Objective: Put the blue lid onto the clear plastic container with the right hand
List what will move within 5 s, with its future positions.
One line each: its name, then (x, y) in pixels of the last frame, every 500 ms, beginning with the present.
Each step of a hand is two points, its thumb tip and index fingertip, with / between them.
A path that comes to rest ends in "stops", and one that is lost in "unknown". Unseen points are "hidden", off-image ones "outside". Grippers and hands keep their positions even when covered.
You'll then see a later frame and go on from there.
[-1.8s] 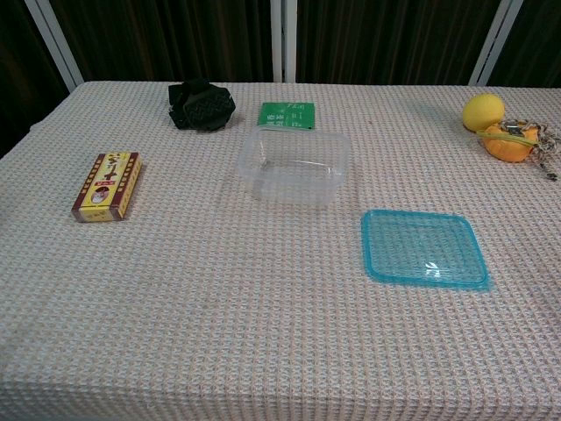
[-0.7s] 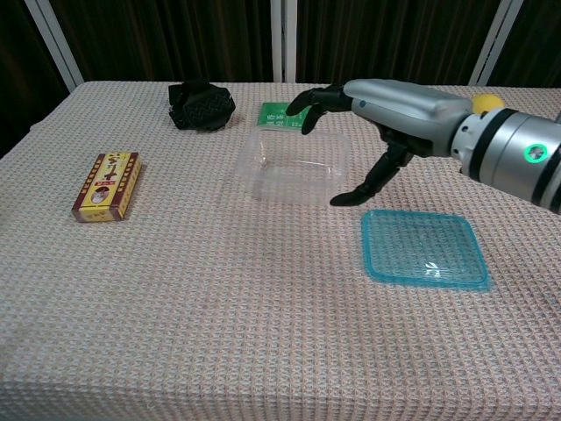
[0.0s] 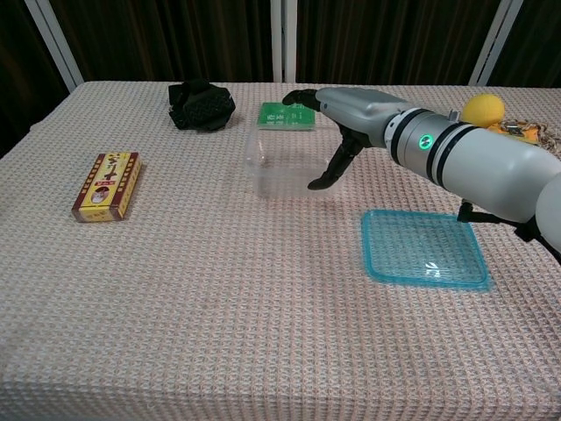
blue plastic lid: (422, 248) (422, 248) (422, 248) (422, 248) (420, 248) (434, 196) (385, 144) (323, 129) (304, 136) (307, 140) (310, 140)
right hand: (309, 187)/(293, 114) (406, 228)/(377, 149) (457, 268)/(424, 185) (440, 287)/(416, 204) (430, 289)/(408, 210) (454, 237)/(411, 156) (410, 178)/(357, 110) (345, 155)/(300, 102) (323, 160)/(284, 110) (327, 164)/(287, 116) (331, 164)/(291, 118)

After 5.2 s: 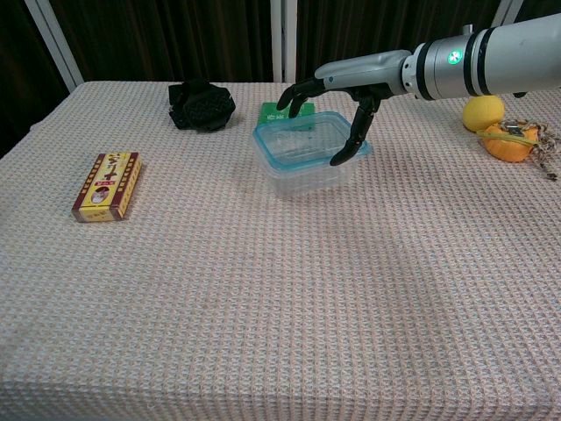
right hand: (331, 164)/(291, 118) (328, 168)/(288, 121) (326, 171)/(284, 122) (333, 176)/(282, 120) (327, 184)/(271, 124) (325, 197)/(267, 138) (332, 191)/(274, 128) (352, 228)/(290, 166) (352, 232)/(289, 168) (345, 192)/(294, 132) (339, 202)/(291, 139)

